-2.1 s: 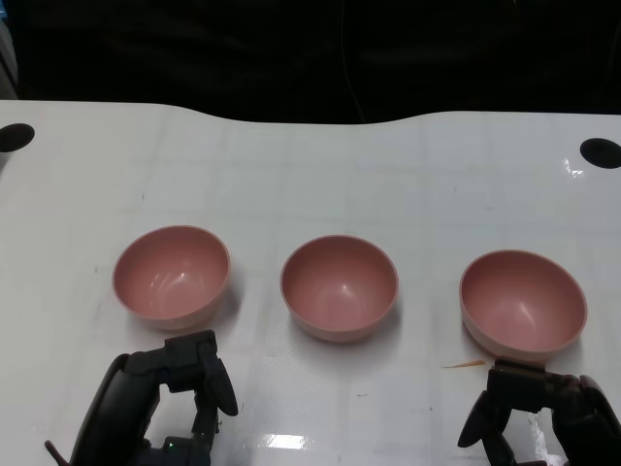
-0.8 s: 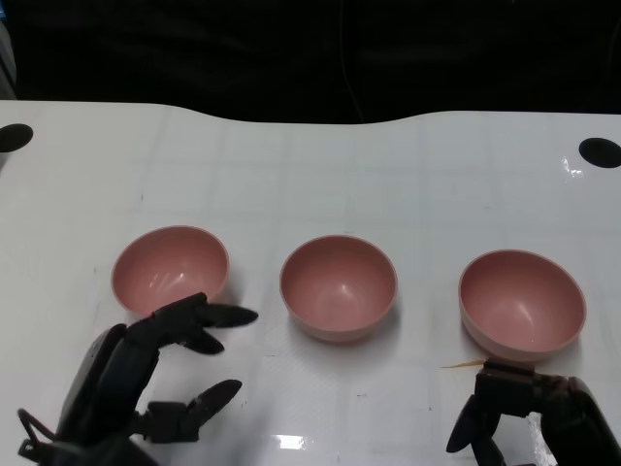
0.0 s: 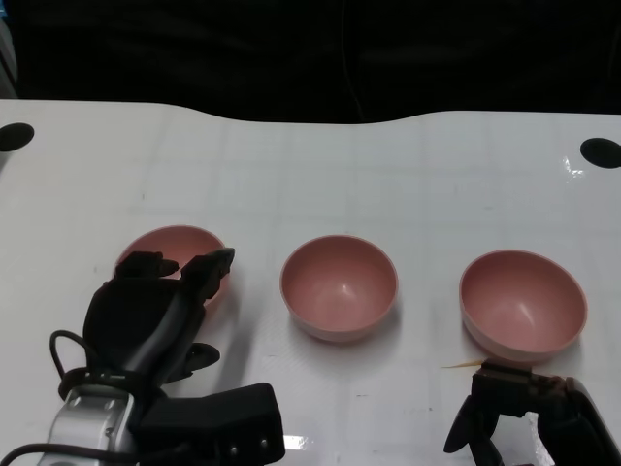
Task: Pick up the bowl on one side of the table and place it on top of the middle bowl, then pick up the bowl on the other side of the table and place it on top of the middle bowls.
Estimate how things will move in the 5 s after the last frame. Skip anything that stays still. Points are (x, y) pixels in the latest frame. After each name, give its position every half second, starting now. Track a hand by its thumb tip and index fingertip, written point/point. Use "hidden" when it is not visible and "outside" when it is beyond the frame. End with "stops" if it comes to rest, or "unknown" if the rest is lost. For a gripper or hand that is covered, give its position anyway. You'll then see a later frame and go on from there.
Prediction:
pink bowl: (172, 279) (173, 277) (182, 271) (216, 268) (268, 274) (320, 280) (341, 282) stops
left robot hand: (219, 354)/(234, 250) (211, 344)/(214, 272) (215, 331)/(220, 282) (236, 327)/(251, 281) (276, 334)/(301, 288) (315, 342)/(351, 294) (336, 350)/(379, 263) (328, 353)/(362, 238) (278, 363)/(304, 295) (232, 375)/(260, 356) (201, 383)/(234, 392)
right robot hand: (475, 431)/(445, 451) (475, 433)/(445, 454) (473, 434)/(443, 456) (472, 435)/(442, 456) (472, 435)/(441, 456) (471, 435)/(441, 456) (470, 435)/(440, 457) (470, 435)/(440, 457) (472, 435)/(442, 456) (475, 418)/(453, 404) (478, 389)/(470, 317)

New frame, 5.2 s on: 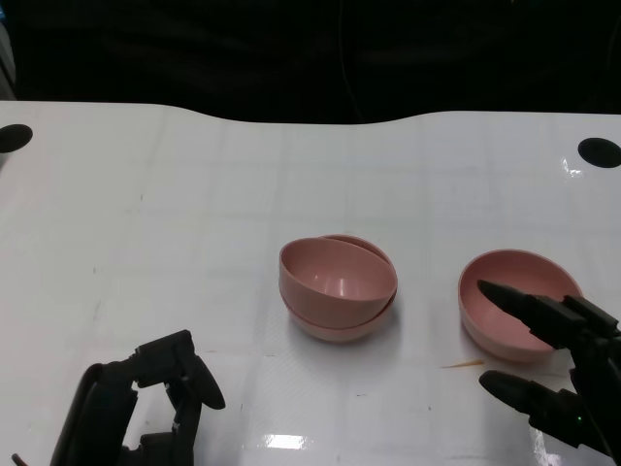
pink bowl: (523, 306) (523, 306) (523, 306) (524, 306) (525, 304) (502, 278) (455, 243) (394, 232) (351, 251) (339, 265) (339, 269)
left robot hand: (188, 385)/(223, 407) (191, 385)/(226, 407) (193, 385)/(228, 408) (195, 385)/(229, 410) (196, 385)/(231, 408) (198, 385)/(232, 408) (199, 385)/(233, 408) (202, 387)/(236, 409) (205, 389)/(238, 411) stops
right robot hand: (479, 378)/(477, 282) (492, 380)/(492, 274) (490, 387)/(482, 283) (489, 393)/(471, 299) (499, 380)/(482, 317) (482, 341)/(472, 301) (445, 310)/(439, 271) (396, 297)/(387, 256) (365, 304)/(341, 259) (374, 328)/(341, 267) (399, 358)/(367, 277)

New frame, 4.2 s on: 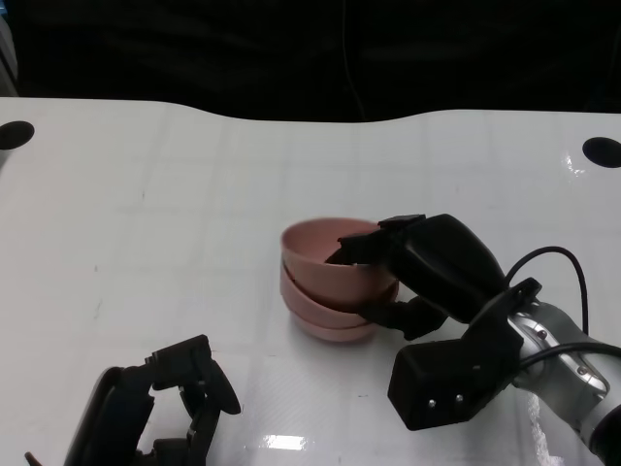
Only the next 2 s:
right robot hand: (358, 310)/(325, 261) (384, 340)/(351, 271) (410, 369)/(377, 281) (435, 393)/(404, 322) (455, 403)/(425, 391)

